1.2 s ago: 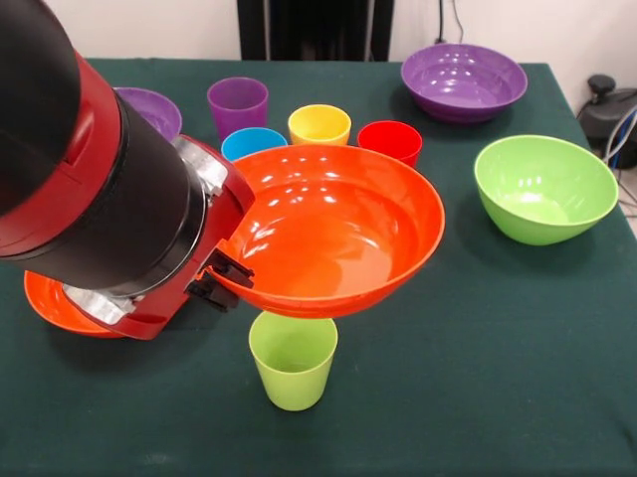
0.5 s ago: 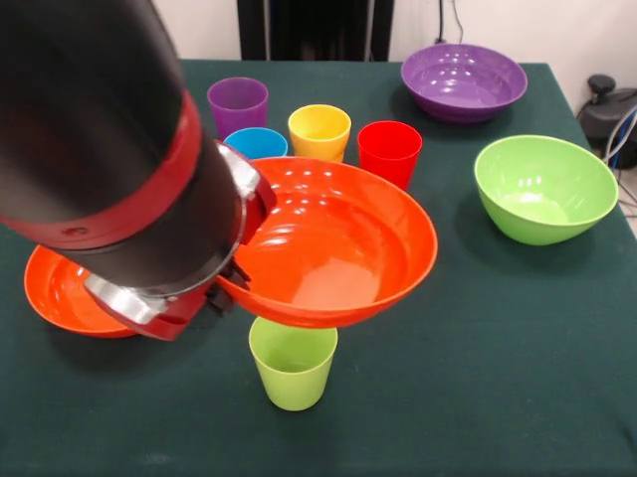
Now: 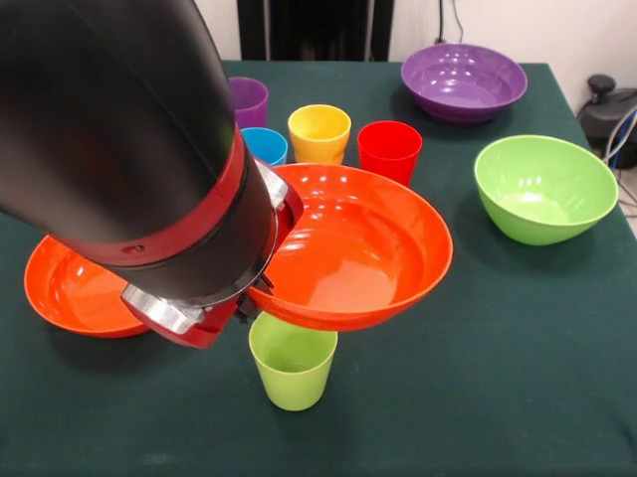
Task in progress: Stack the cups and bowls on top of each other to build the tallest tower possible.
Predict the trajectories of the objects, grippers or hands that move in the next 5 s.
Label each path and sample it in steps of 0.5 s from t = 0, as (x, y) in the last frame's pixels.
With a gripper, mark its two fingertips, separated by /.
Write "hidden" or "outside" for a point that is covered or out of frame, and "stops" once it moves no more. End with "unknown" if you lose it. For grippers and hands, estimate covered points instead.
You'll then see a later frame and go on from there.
orange shallow bowl: (334, 246) (330, 248) (334, 235) (343, 207) (348, 188) (356, 187) (369, 184) (374, 185) (372, 191) (369, 199) (360, 209)
black two-finger gripper: (272, 288)/(258, 312) (269, 290)/(255, 314) (274, 278)/(260, 301) (281, 254)/(268, 276) (285, 238)/(272, 260) (291, 237)/(278, 259) (303, 236)/(290, 258) (309, 240)/(297, 262) (307, 244)/(295, 266) (303, 250)/(290, 272) (294, 259)/(281, 281)

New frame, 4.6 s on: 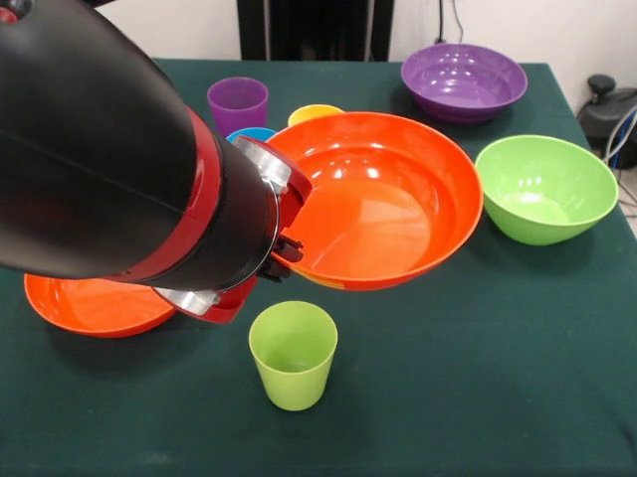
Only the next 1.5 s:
orange shallow bowl: (368, 201) (358, 211) (351, 223) (348, 221)
black two-finger gripper: (302, 251)/(289, 273) (292, 261)/(279, 283) (286, 270)/(273, 292) (282, 268)/(268, 290)

